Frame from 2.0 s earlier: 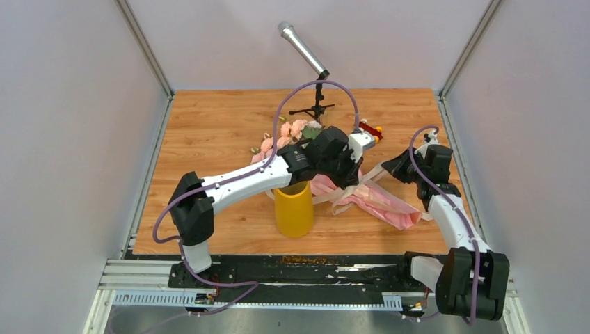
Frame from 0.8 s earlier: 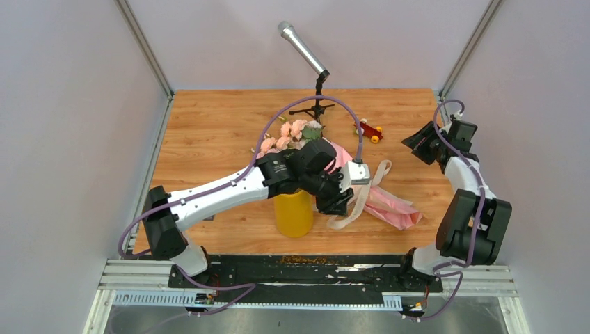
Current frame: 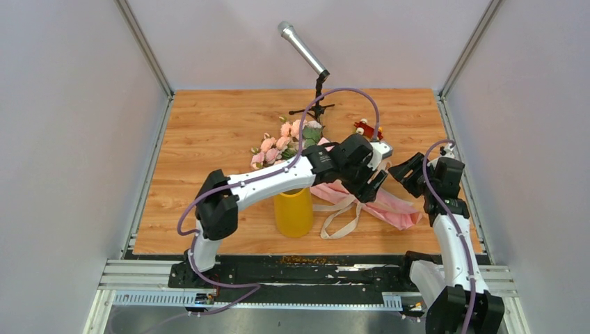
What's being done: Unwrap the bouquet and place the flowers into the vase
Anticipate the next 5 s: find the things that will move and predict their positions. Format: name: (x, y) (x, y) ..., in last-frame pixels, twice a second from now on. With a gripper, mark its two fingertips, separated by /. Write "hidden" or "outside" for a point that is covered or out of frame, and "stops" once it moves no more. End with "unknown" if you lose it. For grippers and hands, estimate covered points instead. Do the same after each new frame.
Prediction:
cream ribbon: (352, 203) (352, 203) (352, 202) (352, 202) (351, 203) (350, 203) (350, 203) (353, 200) (362, 194) (372, 187) (379, 184)
robot's left gripper: (361, 186)/(375, 200) (357, 186)/(369, 197) (358, 191)/(364, 196) (360, 193)/(360, 193) (363, 188)/(363, 188) (363, 186)/(363, 186) (361, 192)/(361, 192) (362, 190)/(363, 191) (359, 193)/(359, 193) (347, 203)/(347, 203) (344, 204)/(344, 204)
robot's right gripper: (390, 169)/(400, 178) (397, 173)/(407, 183) (397, 176)/(407, 185) (380, 176)/(390, 185) (368, 177)/(375, 185) (364, 177)/(370, 187) (366, 176)/(367, 177) (371, 173)/(372, 173) (400, 148)/(401, 148) (426, 135)/(427, 136) (444, 128)/(445, 129)

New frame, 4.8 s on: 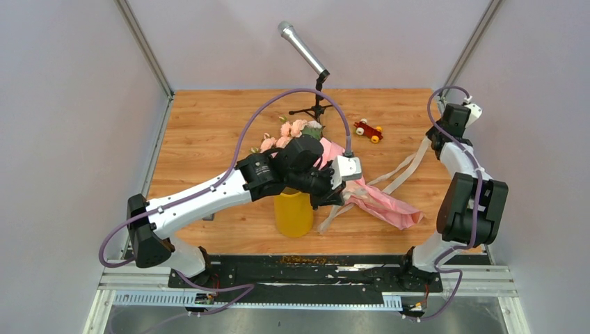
cream ribbon: (376, 185) (383, 183) (384, 186) (366, 200) (358, 204) stops
robot's left gripper: (344, 204)/(344, 204) (345, 202)/(345, 202) (343, 215)/(343, 215) (346, 201)/(345, 227) (356, 181)/(360, 212) (303, 119)/(323, 135) (227, 130)/(253, 134) (222, 133)/(248, 136) (222, 132)/(248, 135) (226, 133)/(251, 137) (235, 135)/(258, 139)
robot's right gripper: (437, 133)/(438, 133) (444, 128)/(454, 135) (431, 119)/(448, 131) (417, 130)/(435, 142) (394, 138)/(413, 144) (367, 168)/(385, 170) (359, 191)/(376, 193) (360, 195)/(373, 197) (370, 190)/(371, 190) (385, 164)/(386, 164) (393, 162)/(394, 162)

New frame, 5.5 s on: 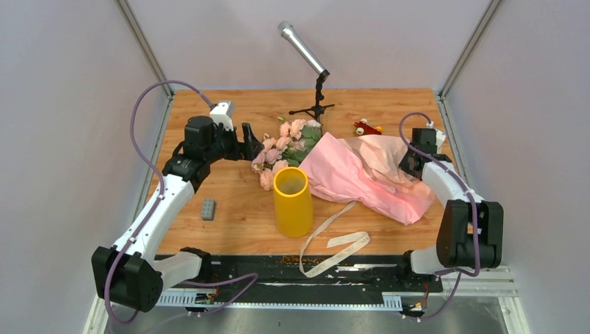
robot's left gripper: (240, 144)/(262, 146) (238, 146)/(261, 149) (237, 145)/(260, 148) (238, 144)/(261, 148) (237, 144)/(260, 149) (239, 144)/(261, 149) (247, 153)/(268, 156) (262, 184)/(281, 184) (266, 186)/(284, 184) (254, 159)/(273, 160) (243, 160)/(263, 162)
robot's right gripper: (407, 168)/(408, 168) (417, 173)/(418, 174) (419, 151)/(432, 159) (380, 164)/(386, 167) (381, 160)/(386, 162) (394, 154)/(403, 160) (382, 159)/(399, 166) (356, 183)/(374, 184) (332, 199)/(350, 192) (324, 193)/(334, 188) (317, 180)/(326, 177)

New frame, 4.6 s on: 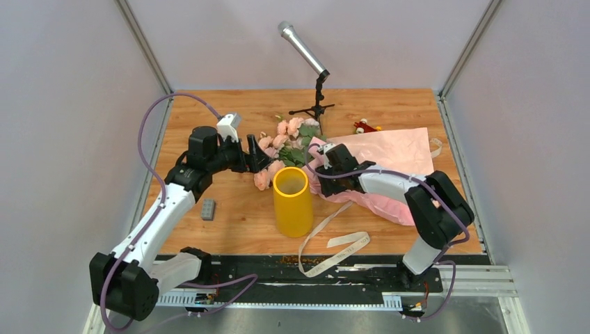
pink wrapping paper: (374, 173) (362, 165) (358, 163) (356, 162) (355, 162) (355, 162) (356, 163) (358, 166) (358, 169) stops
bunch of pink flowers: (298, 164) (296, 154) stops
robot's left gripper: (252, 158)/(272, 160) (243, 160)/(263, 162) (229, 155)/(253, 157) (217, 153)/(242, 156) (216, 156)/(242, 159) stops
robot's right gripper: (323, 192)/(333, 188) (317, 179)/(326, 176) (308, 171)/(323, 167) (345, 149)/(366, 147) (379, 170)/(398, 176) (381, 172)/(393, 177) (380, 169)/(380, 169) (350, 198)/(351, 198) (348, 215)/(349, 215) (349, 226)/(354, 226) (351, 186)/(365, 185)

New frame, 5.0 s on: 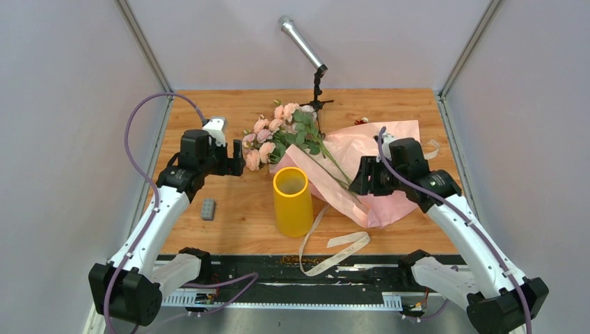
pink wrapping paper: (356, 172) (356, 173) (358, 175) (361, 180) (363, 183) (364, 183) (369, 186) stops
robot's right gripper: (351, 188)/(364, 188) (335, 162)/(347, 162) (318, 205)/(327, 204) (314, 213)/(324, 212) (319, 199)/(337, 197) (355, 210)/(382, 215) (372, 225)/(399, 241) (376, 231)/(400, 251) (376, 198)/(402, 214) (353, 166)/(371, 167) (328, 150)/(337, 148)

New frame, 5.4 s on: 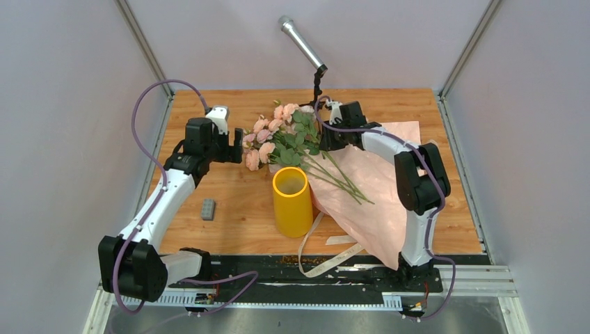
peach rose stem: (313, 142) (313, 142) (315, 125) (318, 107) (318, 76) (278, 78) (251, 102) (257, 133) (264, 150) (270, 165) (269, 164)
robot's left gripper: (216, 147)/(241, 150) (216, 147)/(241, 150) (216, 147)/(241, 150) (220, 138)/(245, 143) (209, 120)/(236, 123) (214, 133)/(240, 135) (217, 132)/(243, 135) (217, 132)/(242, 135) (217, 132)/(242, 135) stops
robot's right gripper: (321, 147)/(326, 146) (321, 148)/(324, 148) (321, 146)/(322, 145) (326, 125)/(327, 125) (333, 109)/(334, 108) (299, 122)/(299, 120) (278, 140)/(278, 138) (282, 164)/(283, 162) (284, 172)/(286, 168) (287, 178)/(291, 169) (297, 169)/(309, 151)

